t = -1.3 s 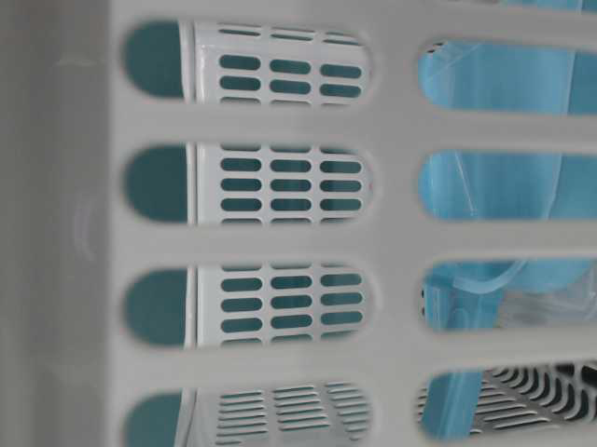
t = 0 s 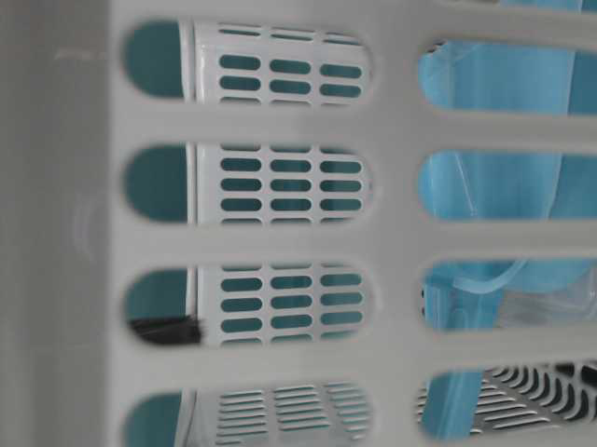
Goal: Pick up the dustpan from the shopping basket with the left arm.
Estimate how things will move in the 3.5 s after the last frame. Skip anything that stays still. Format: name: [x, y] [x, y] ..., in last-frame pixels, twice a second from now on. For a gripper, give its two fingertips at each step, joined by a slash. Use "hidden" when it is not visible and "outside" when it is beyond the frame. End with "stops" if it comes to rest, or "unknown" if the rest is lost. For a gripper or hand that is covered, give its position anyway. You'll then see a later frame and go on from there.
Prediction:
blue plastic dustpan: [511, 168] [511, 168] [513, 166] [384, 160] [221, 153] [58, 145] [60, 133] [62, 121]
black robot gripper: [201, 328]/[191, 365] [382, 316]/[410, 370] [476, 324]/[489, 369] outside outside outside outside outside

